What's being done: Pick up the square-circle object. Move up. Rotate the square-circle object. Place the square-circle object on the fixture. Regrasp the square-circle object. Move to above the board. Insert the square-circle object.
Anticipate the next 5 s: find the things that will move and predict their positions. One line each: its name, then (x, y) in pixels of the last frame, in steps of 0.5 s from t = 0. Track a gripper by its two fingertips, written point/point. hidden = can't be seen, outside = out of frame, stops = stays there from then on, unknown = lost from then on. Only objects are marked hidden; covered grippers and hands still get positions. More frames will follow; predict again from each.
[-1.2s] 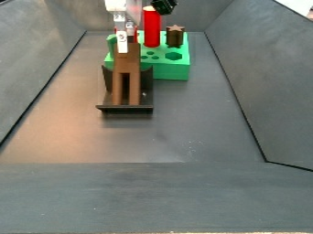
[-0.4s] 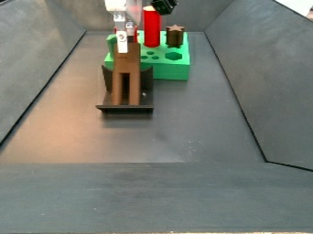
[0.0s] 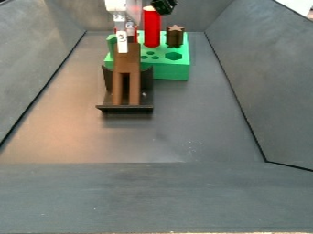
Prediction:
brown two-pronged square-circle object: (127, 72) (124, 67) (119, 54) (114, 31) (110, 17) (141, 8) (165, 2) hidden hidden hidden hidden
gripper: (130, 52)/(124, 53) (127, 53)/(124, 53) (121, 40)/(118, 40) (116, 14)/(112, 11) outside outside outside outside outside outside outside

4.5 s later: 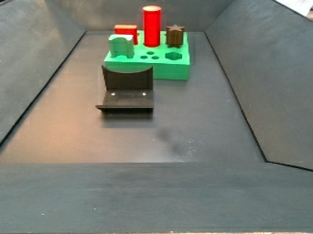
brown two-pronged square-circle object: hidden hidden (173, 5) (173, 7) (178, 9) (183, 9) (182, 11) (177, 12) (176, 14) (178, 17) (179, 21)
gripper: outside outside outside outside outside outside outside outside outside (179, 0)/(179, 4) (179, 10)/(179, 14)

